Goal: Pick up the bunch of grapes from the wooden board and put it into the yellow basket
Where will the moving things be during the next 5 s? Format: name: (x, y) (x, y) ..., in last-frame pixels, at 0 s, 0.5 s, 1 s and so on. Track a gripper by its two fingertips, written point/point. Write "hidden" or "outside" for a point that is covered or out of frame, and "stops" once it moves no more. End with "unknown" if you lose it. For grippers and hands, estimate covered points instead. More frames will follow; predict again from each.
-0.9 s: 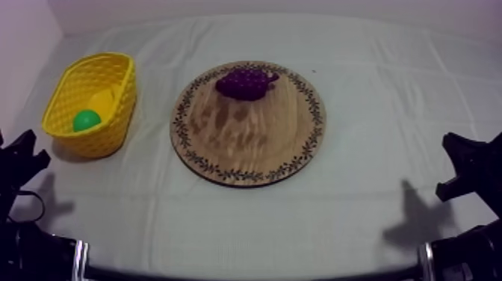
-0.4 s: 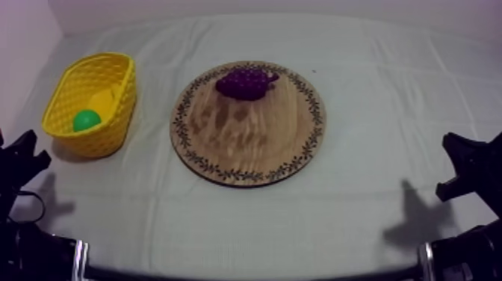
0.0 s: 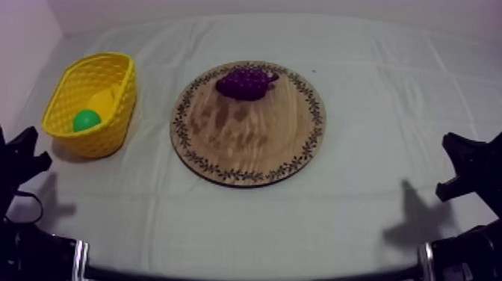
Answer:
robot's left gripper: (36, 133)/(36, 133) (27, 91)/(27, 91) (46, 23)/(46, 23) outside (162, 29)/(162, 29) (198, 45)/(198, 45) (186, 36)/(210, 62) (193, 48)/(217, 85) (222, 64)/(242, 101) (238, 64)/(259, 98) (240, 71)/(260, 105)

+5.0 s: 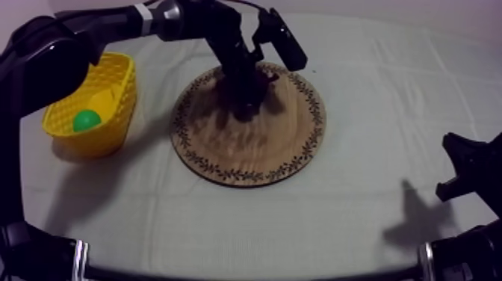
purple bunch of grapes: (246, 84) (244, 83) (200, 65) (157, 48) (120, 48) (94, 75) (84, 95) (98, 103) (102, 106) stops
robot's left gripper: (240, 71)/(260, 105) (239, 74)/(253, 100) (228, 62)/(244, 85) (172, 47)/(190, 69) (98, 36)/(125, 50) (73, 83)/(102, 88) (68, 97)/(98, 101) (61, 86)/(102, 89) (60, 58)/(65, 58) (30, 84)/(30, 84) (28, 125)/(28, 125)

